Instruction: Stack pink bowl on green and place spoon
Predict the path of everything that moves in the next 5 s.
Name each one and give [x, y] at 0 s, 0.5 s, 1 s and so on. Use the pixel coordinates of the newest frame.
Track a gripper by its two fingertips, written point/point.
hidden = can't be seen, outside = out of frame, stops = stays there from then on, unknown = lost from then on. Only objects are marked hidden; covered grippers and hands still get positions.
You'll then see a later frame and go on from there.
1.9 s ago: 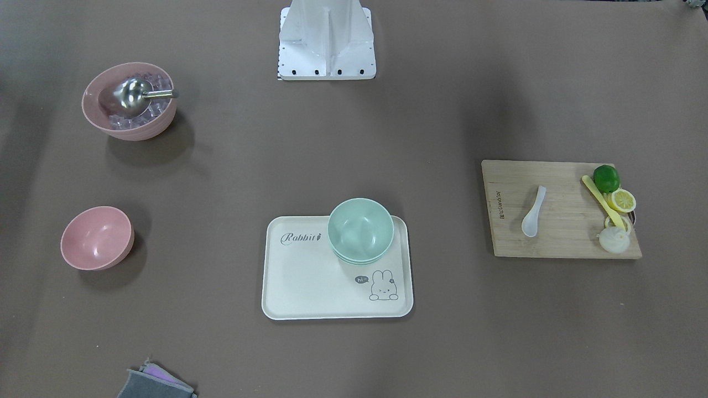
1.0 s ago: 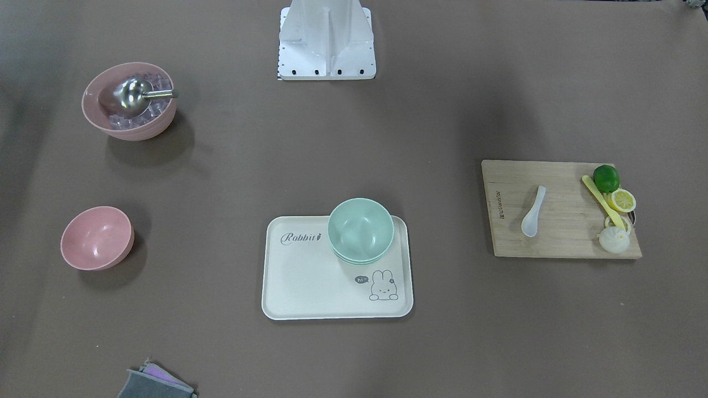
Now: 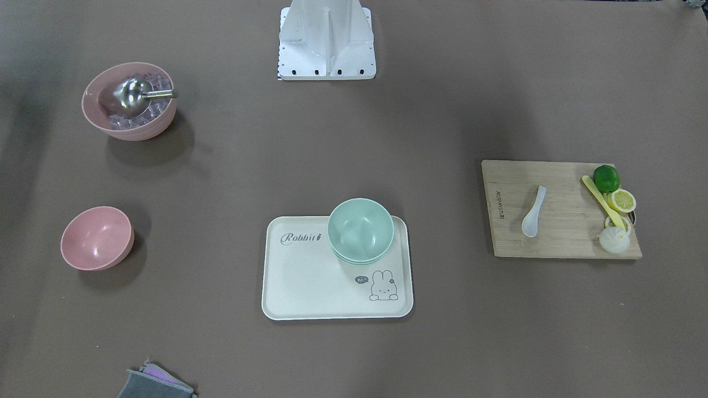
small pink bowl: [97, 238] [97, 238] [97, 238] [97, 238] [96, 238] [109, 233] [145, 238] [198, 234] [273, 217] [325, 212] [354, 217]
robot's left gripper: outside outside/[672, 182] outside/[660, 186] stops
robot's right gripper: outside outside [54, 214]/[8, 218] [77, 230]/[46, 232] [72, 235]/[61, 236] [72, 235]/[69, 235] [94, 238]/[91, 238] [172, 242]/[169, 242] [241, 215]/[239, 215] [305, 215]/[303, 215] [330, 215]/[328, 215]

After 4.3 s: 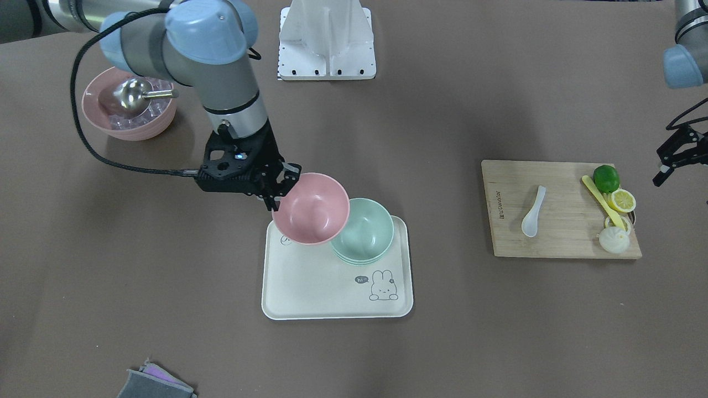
small pink bowl: [311, 209] [340, 214] [366, 219] [366, 222] stops
robot's left gripper: [707, 206]/[658, 185] [707, 206]/[658, 186] [707, 206]/[658, 185] [707, 206]/[658, 185] [707, 206]/[658, 185] [707, 206]/[658, 185] [707, 206]/[658, 186] [707, 206]/[658, 186] [707, 206]/[658, 186] [701, 210]/[651, 190] [634, 222]/[590, 203]
robot's right gripper: [275, 210]/[273, 210] [320, 214]/[318, 214] [335, 219]/[333, 218] [334, 227]/[332, 227] [333, 227]/[331, 227] [334, 227]/[332, 227] [335, 228]/[333, 228] [334, 228]/[332, 227] [338, 228]/[330, 227] [340, 232]/[299, 229] [257, 242]/[209, 243]

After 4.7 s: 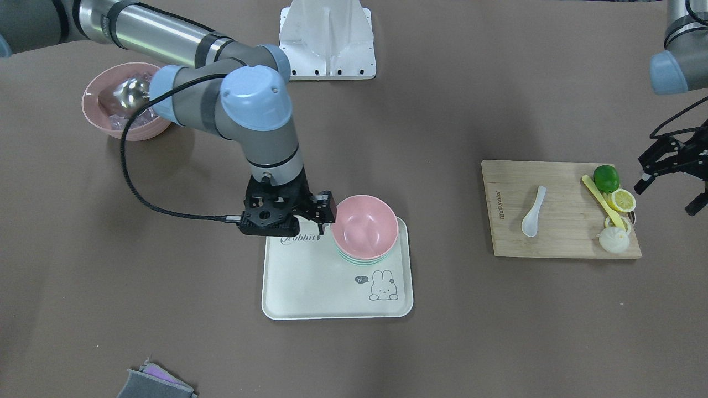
white spoon: [533, 214] [533, 214] [533, 214] [533, 214] [533, 214] [533, 214] [533, 214] [532, 213] [508, 213] [480, 213] [437, 211]
robot's left gripper: [686, 213]/[638, 193] [607, 226]/[564, 209] [578, 227]/[540, 212] [563, 220]/[528, 204] [567, 211]/[536, 197] [550, 206]/[534, 198] [543, 203]/[527, 196] [537, 201]/[530, 197] [527, 202]/[521, 199] [486, 199]/[479, 195] [424, 182]/[417, 179]
robot's right gripper: [321, 234]/[276, 231] [220, 246]/[170, 250] [101, 247]/[46, 258] outside outside outside outside outside outside outside outside

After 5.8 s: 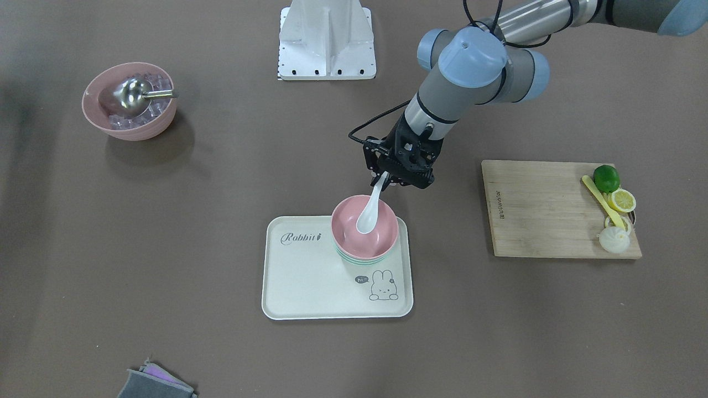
white spoon: [371, 207] [366, 219] [362, 229] [365, 222] [368, 216] stops
robot's left gripper: [377, 192]/[370, 188] [373, 206]/[365, 203] [375, 208]/[365, 203] [389, 209]/[359, 194] [495, 221]/[454, 200] [629, 225]/[584, 205] outside/[661, 188] outside/[685, 173] outside/[695, 161] outside outside

